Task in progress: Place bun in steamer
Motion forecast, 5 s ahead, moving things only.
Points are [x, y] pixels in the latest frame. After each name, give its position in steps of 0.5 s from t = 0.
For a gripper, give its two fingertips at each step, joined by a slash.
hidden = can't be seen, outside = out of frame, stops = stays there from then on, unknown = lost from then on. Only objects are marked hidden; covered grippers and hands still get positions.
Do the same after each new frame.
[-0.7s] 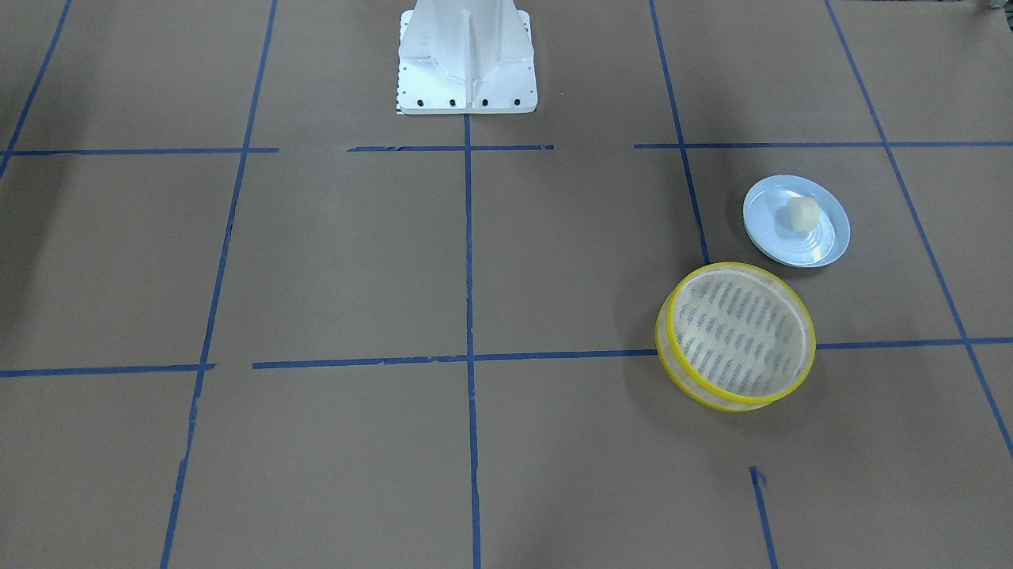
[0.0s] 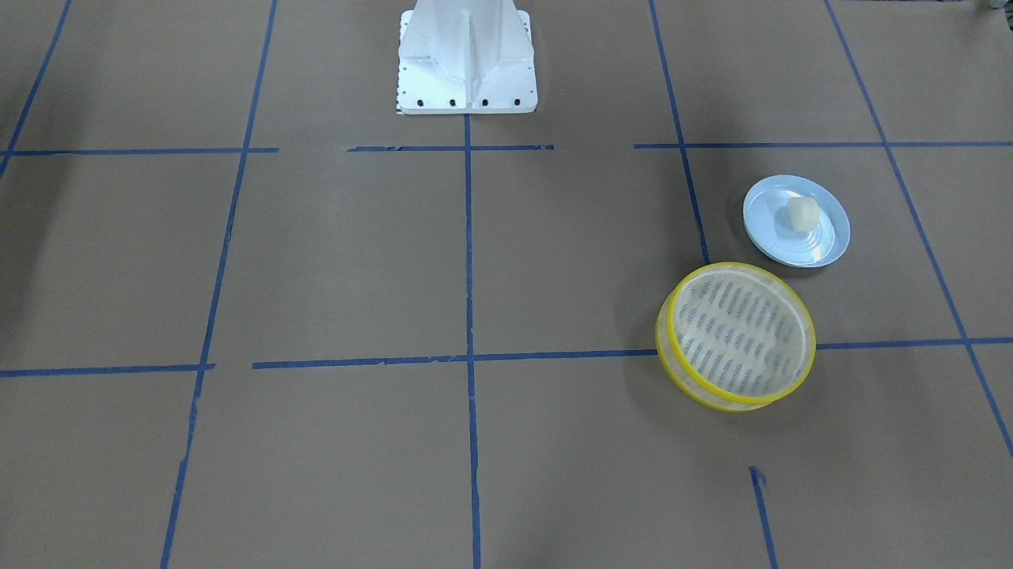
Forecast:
white bun: [802, 213] [802, 213] [802, 213] [802, 213] [802, 213] [804, 214] [805, 215] [801, 210] [785, 254] [769, 299] [756, 325]
robot's left gripper: outside outside [959, 222]/[904, 215] [851, 215]/[805, 215] [828, 214]/[783, 216] [820, 215]/[783, 217] [806, 218]/[791, 218] [802, 214]/[787, 214] [804, 239]/[788, 237] [771, 297]/[755, 297] [751, 330]/[734, 332]

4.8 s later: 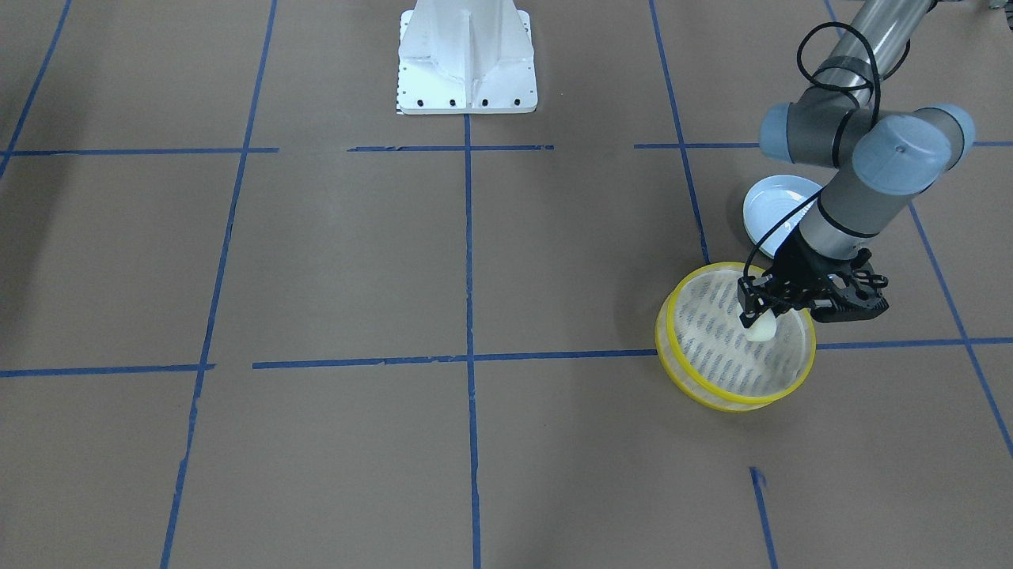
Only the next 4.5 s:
white bun: [760, 324] [750, 326] [741, 329] stops
robot's left gripper: [762, 323]/[745, 324] [741, 332]/[724, 334] [740, 329]/[716, 332] [772, 323]/[720, 328] [912, 288]/[848, 285] outside outside outside outside outside

